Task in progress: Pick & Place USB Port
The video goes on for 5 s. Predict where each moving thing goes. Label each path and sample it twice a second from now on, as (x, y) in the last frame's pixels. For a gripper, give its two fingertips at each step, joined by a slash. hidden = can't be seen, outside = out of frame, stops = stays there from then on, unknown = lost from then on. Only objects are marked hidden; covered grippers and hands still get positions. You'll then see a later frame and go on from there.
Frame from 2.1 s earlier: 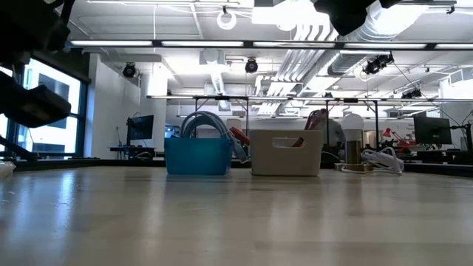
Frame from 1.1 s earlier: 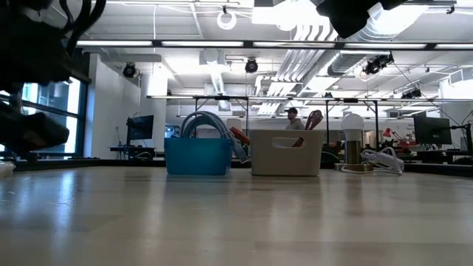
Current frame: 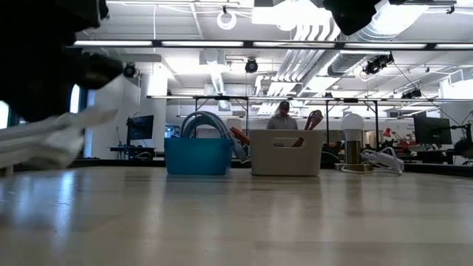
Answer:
coiled white USB cable: (41, 142) (108, 86) (146, 45) (165, 43) (184, 71) (194, 95) (198, 114) (203, 137) (207, 138) stops
robot's left gripper: (64, 144)/(61, 144) (137, 63)/(136, 63) (150, 26)/(150, 26) (166, 39)/(165, 39) (177, 67)/(177, 67) (186, 87)/(186, 87) (188, 95)/(188, 95) (195, 123)/(195, 123) (204, 99)/(203, 101) (187, 68)/(184, 69) (180, 62)/(177, 62)
robot's right gripper: outside/(327, 5) outside/(330, 9) outside/(331, 12) outside/(333, 15) (351, 2)/(333, 18) (352, 7)/(335, 21) (353, 8)/(336, 23) (357, 15)/(339, 29) (360, 16)/(342, 30) outside outside

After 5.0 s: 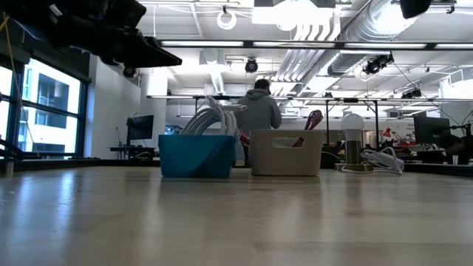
robot's left gripper: (180, 62)/(177, 62) (180, 54)/(174, 55) (178, 53)/(172, 53) (177, 56)/(170, 56) (175, 59)/(167, 58) (168, 76)/(158, 77) (120, 85)/(107, 86) (96, 47)/(95, 47) (94, 58)/(94, 58) (95, 66)/(95, 66) (98, 69)/(98, 69)
robot's right gripper: outside (373, 15)/(366, 24) (363, 46)/(359, 51) (362, 63)/(362, 63) (361, 79)/(361, 79) (361, 91)/(361, 91) stops

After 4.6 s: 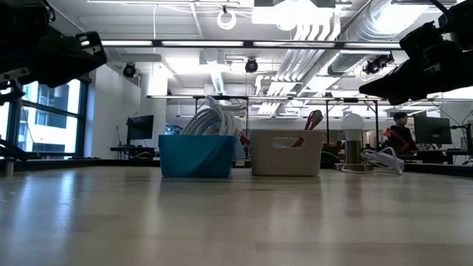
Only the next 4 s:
robot's left gripper: (96, 67)/(96, 67) (102, 72)/(102, 72) (117, 88)/(117, 88) stops

